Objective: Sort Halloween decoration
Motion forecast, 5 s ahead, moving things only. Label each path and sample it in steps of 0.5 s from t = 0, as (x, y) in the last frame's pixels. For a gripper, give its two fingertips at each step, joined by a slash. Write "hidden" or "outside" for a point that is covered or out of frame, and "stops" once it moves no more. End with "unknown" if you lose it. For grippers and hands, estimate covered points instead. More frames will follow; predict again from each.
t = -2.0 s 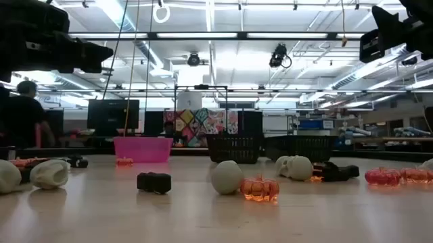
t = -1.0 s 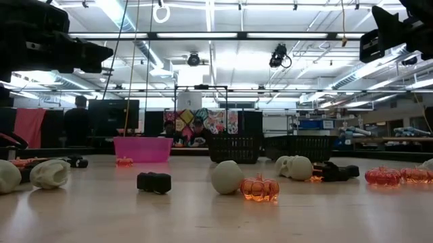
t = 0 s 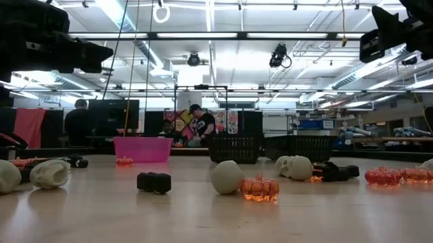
white toy skull: (430, 169) (430, 169) (430, 169) (430, 169) (430, 169) (430, 169) (430, 169) (430, 169) (430, 169) (426, 167) (354, 144)
robot's left gripper: (112, 53)/(108, 52) (112, 41)/(108, 36) (112, 40)/(108, 35) (105, 11)/(101, 6) (125, 47)/(122, 42) (148, 59)/(146, 53) (159, 59)/(157, 51) (163, 53)/(161, 46) (162, 55)/(161, 47) (162, 61)/(160, 53) (161, 63)/(160, 55)
robot's right gripper: outside/(372, 10) outside/(356, 12) outside outside (321, 62)/(319, 73) (345, 120)/(340, 122) (419, 140)/(395, 140) outside outside outside (349, 150)/(349, 146)

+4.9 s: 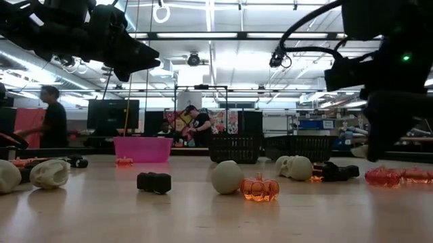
white toy skull: (365, 151) (309, 117) hidden hidden hidden hidden hidden hidden hidden hidden hidden
white toy skull: (287, 167) (287, 167) (287, 167) (287, 167) (287, 167) (285, 164) (283, 149) (280, 127) (277, 104) hidden hidden
robot's right gripper: (368, 159)/(368, 155) (306, 122)/(308, 120) (289, 138)/(292, 137) (284, 111)/(287, 115) (280, 129)/(281, 135) (277, 157)/(287, 156) (286, 173)/(293, 172) (273, 168)/(275, 167) (276, 107)/(278, 106) (294, 127)/(297, 126) (294, 124)/(299, 125)

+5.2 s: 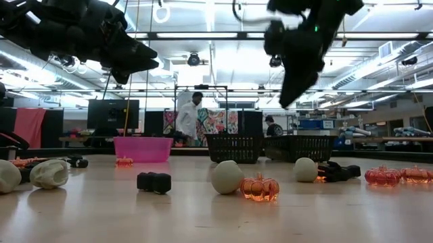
black toy figure: (334, 171) (334, 171) (334, 171) (337, 171) (340, 171) (343, 171) stops
translucent orange pumpkin: (318, 171) (318, 171) (319, 171) (321, 171) (323, 171) stops
robot's right gripper: (279, 101)/(281, 106) (304, 134)/(287, 142) (312, 185)/(291, 176) (301, 175)/(292, 172) (295, 112)/(293, 107) (296, 130)/(297, 126) (292, 139)/(294, 137) (289, 134)/(292, 134) (274, 105)/(277, 106) (269, 85)/(272, 89) (271, 55)/(270, 68)

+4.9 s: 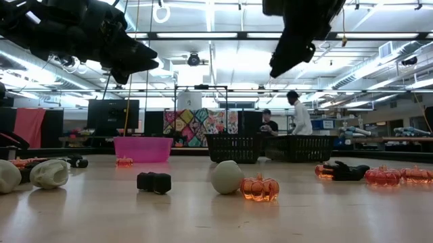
robot's left gripper: (159, 65)/(157, 56) (160, 64)/(158, 55) (154, 44)/(146, 33) (153, 77)/(143, 66) (163, 74)/(154, 63) (137, 118)/(125, 114) (134, 142)/(124, 145) (132, 153)/(121, 158) (129, 165)/(115, 171) (123, 169)/(115, 172) (126, 168)/(117, 171)
robot's right gripper: (272, 64)/(272, 75) (263, 57)/(261, 75) (278, 39)/(271, 61) (324, 110)/(314, 112) (338, 128)/(325, 126) (322, 123)/(314, 118) (298, 132)/(294, 125) (286, 120)/(283, 117) stops

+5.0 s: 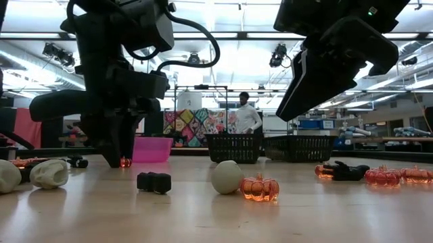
translucent orange pumpkin: (122, 162) (130, 151) (137, 140) (144, 128) (151, 125) (151, 130) hidden hidden hidden hidden hidden
robot's left gripper: (126, 168)/(117, 171) (125, 168)/(117, 171) (130, 163)/(123, 166) (149, 128)/(145, 130) (156, 116)/(155, 118) (151, 129)/(150, 130) (145, 111)/(142, 112) (71, 114)/(60, 112) (52, 131)/(34, 132) (15, 130)/outside (3, 157)/outside

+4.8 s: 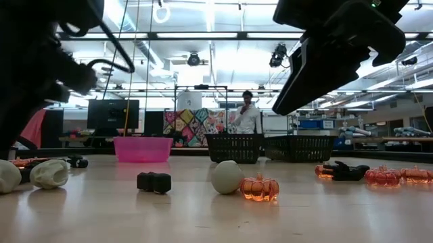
translucent orange pumpkin: (19, 165) (19, 165) (19, 165) (18, 165) (20, 157) (60, 146) (133, 135) (155, 132) hidden hidden hidden
robot's left gripper: (1, 150)/outside (4, 167)/outside (17, 172)/(9, 174) (12, 173)/(7, 175) (19, 159)/(13, 160) (65, 153)/(62, 152) (135, 138)/(136, 138) (157, 131)/(159, 131) (160, 132)/(162, 132) (153, 137)/(156, 138) (160, 105)/(161, 106)

